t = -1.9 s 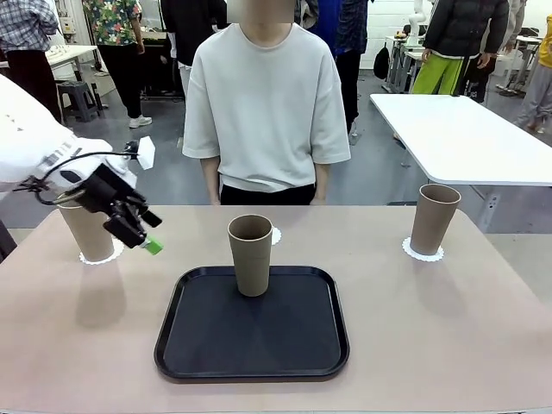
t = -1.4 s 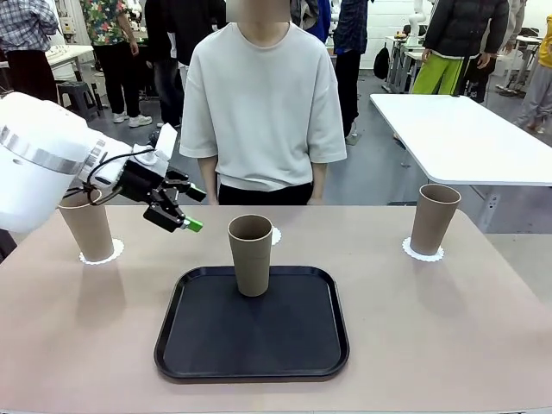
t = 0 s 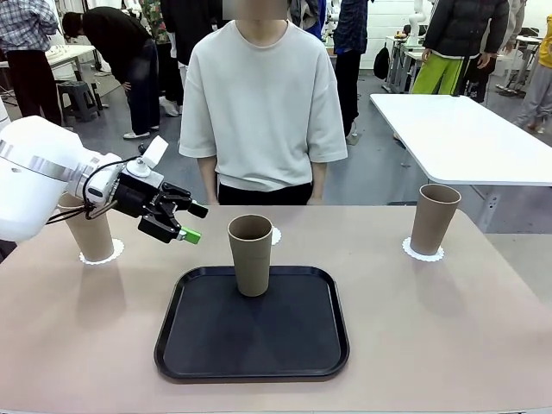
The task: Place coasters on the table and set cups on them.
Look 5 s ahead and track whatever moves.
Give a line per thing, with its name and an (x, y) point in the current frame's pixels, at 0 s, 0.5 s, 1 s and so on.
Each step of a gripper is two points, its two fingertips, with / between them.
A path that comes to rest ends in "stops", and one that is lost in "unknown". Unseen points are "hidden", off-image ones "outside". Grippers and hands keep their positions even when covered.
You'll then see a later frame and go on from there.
robot's left gripper: (200, 239)/(208, 214) (209, 262)/(218, 235) (221, 268)/(228, 241) (229, 271)/(235, 245) (227, 269)/(233, 244) (231, 274)/(238, 249) (234, 273)/(242, 247) (239, 276)/(248, 251) (247, 280)/(256, 254) (251, 280)/(260, 254) (259, 281)/(267, 255)

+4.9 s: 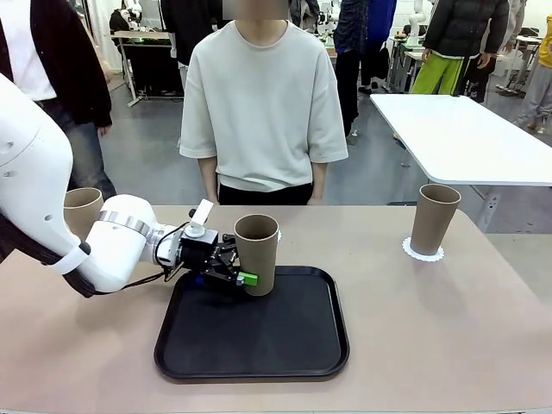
brown paper cup: (256, 254) (257, 253) (258, 242) (256, 199) (257, 181) (261, 182) (266, 183) (268, 184) (267, 185) (265, 190) (264, 195)
robot's left gripper: (258, 280)/(266, 254) (271, 274)/(273, 267) (266, 279)/(272, 257) (264, 226)/(271, 206) (263, 212)/(270, 194) (264, 206)/(271, 190) (274, 208)/(279, 194) (276, 207)/(280, 192) (276, 209)/(279, 194) (269, 215)/(275, 200) (268, 223)/(275, 207)

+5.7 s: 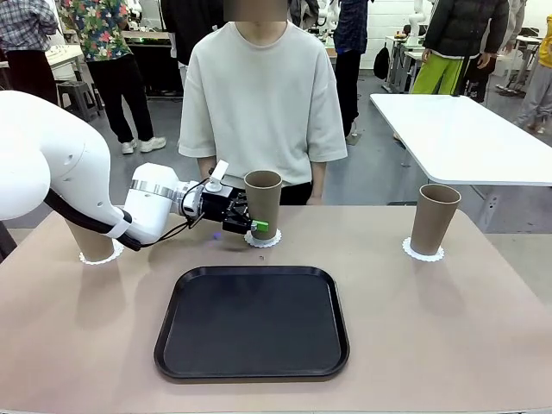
robot's left gripper: (270, 227)/(275, 211) (272, 229)/(277, 213) (272, 230)/(276, 214) (269, 230)/(275, 212) (269, 229)/(274, 211) (265, 231)/(271, 213) (256, 227)/(263, 210) (247, 222)/(255, 204) (223, 213)/(235, 192) (186, 178)/(206, 155) (130, 187)/(157, 163)

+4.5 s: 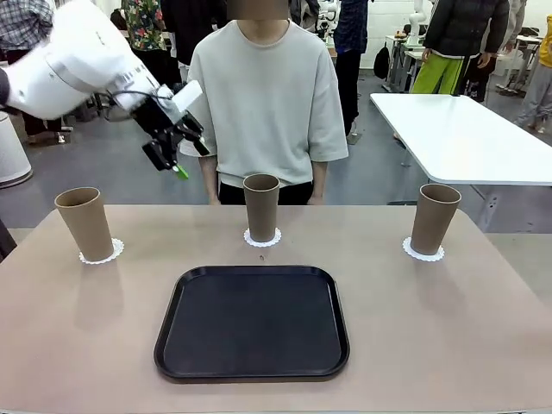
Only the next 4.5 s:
robot's left gripper: (186, 178)/(206, 155) (130, 187)/(157, 163) (119, 193)/(148, 169) (120, 194)/(149, 170) (82, 217)/(94, 191) (70, 222)/(67, 200) (63, 204)/(71, 203) outside/(9, 171) outside outside

